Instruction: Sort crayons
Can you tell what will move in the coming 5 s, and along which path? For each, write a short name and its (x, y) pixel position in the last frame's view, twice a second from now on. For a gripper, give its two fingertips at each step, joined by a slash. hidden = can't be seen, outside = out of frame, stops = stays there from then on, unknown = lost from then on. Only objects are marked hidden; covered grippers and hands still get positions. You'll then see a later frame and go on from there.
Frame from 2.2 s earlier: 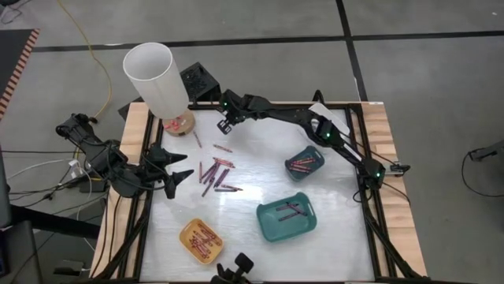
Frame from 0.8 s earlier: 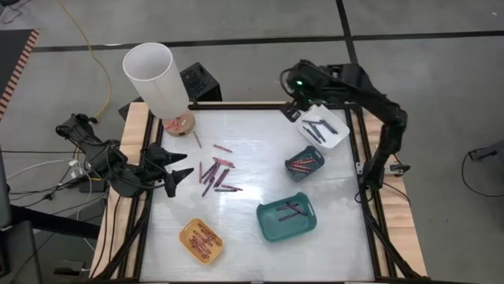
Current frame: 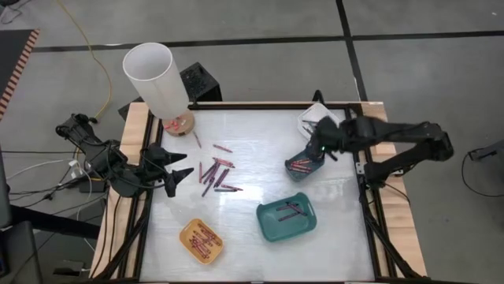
red crayon: (307, 130) (298, 161) hidden hidden hidden (304, 164) stops
robot's right gripper: (323, 136)/(323, 136) (313, 162)/(313, 162) (312, 163)/(312, 163) (312, 165)/(312, 164) (312, 167)/(311, 163) (284, 145)/(284, 140) (243, 124)/(246, 118) (221, 137)/(224, 128) (217, 148)/(220, 140) (221, 150)/(224, 143) (224, 150)/(225, 147)

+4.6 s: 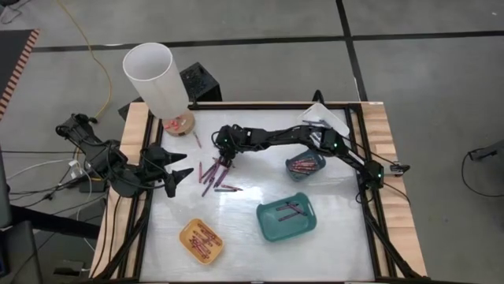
red crayon: (223, 148) (223, 148) (223, 148) (225, 139) (228, 125) (258, 121) (288, 118) (302, 134) (305, 154) (305, 162) (305, 163)
robot's right gripper: (221, 152)/(224, 144) (224, 150)/(225, 148) (224, 148)/(224, 148) (221, 140)/(221, 140) (228, 125)/(228, 125) (257, 117)/(257, 117) (291, 114)/(291, 114) (307, 131)/(307, 131) (304, 157)/(304, 156) (304, 166)/(304, 166) (303, 166)/(304, 165)

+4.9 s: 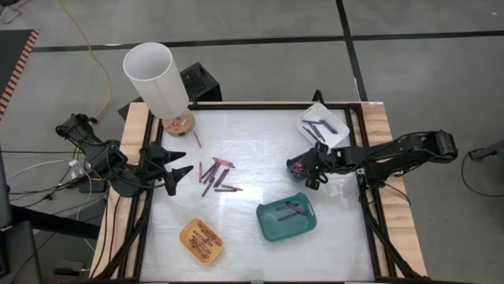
robot's right gripper: (303, 166)/(303, 166) (303, 167)/(304, 163) (281, 149)/(282, 145) (245, 128)/(247, 124) (209, 135)/(214, 126) (194, 140)/(199, 132) (197, 139)/(202, 131) (197, 139)/(202, 132) (198, 143)/(203, 136) (198, 144)/(203, 137) (205, 144)/(205, 143)

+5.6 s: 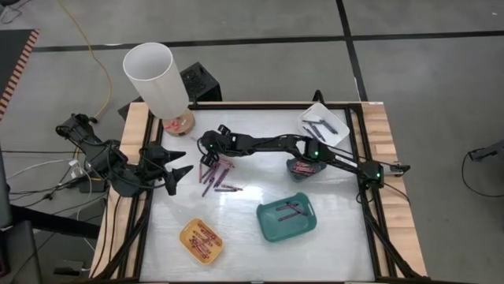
red crayon: (198, 141) (202, 136) (210, 119) (234, 117) (276, 133) (301, 157) (302, 164) (301, 165) hidden hidden hidden
robot's right gripper: (206, 145)/(206, 144) (206, 139)/(206, 139) (217, 121)/(217, 121) (244, 119)/(244, 119) (286, 135)/(286, 135) (313, 159)/(313, 159) (311, 165)/(311, 165) (311, 166)/(311, 165) (305, 165)/(306, 161) (262, 163)/(263, 157) (233, 173)/(234, 167)

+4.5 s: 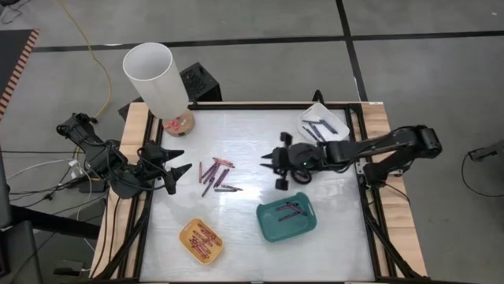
purple crayon: (220, 178) (220, 178) (220, 178) (220, 178) (220, 178) (220, 177) (220, 177) (220, 176) (235, 177) (252, 179) (269, 183)
robot's right gripper: (262, 163)/(263, 157) (233, 173)/(234, 167) (220, 178)/(219, 172) (219, 175)/(216, 170) (221, 175)/(219, 170) (225, 174)/(223, 170) (228, 175)/(226, 171) (230, 174)/(230, 173) (225, 168)/(225, 168) (242, 157)/(242, 157) (283, 184)/(283, 184)

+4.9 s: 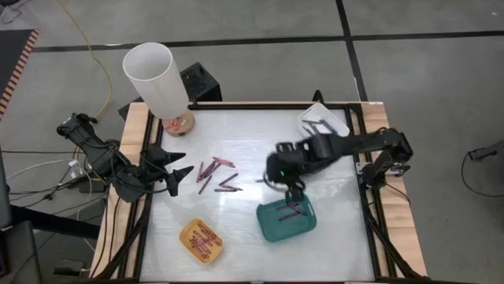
purple crayon: (266, 180) (278, 197) (288, 210) (286, 211) (285, 212) (283, 211) stops
robot's right gripper: (277, 177)/(277, 177) (294, 209)/(294, 209) (290, 214)/(290, 214) (288, 213)/(288, 212) (289, 213)/(289, 212) (289, 212)/(289, 211) (290, 212)/(289, 208) (268, 192)/(267, 187) (242, 173)/(239, 164) (233, 178)/(229, 169) (231, 178)/(227, 170)

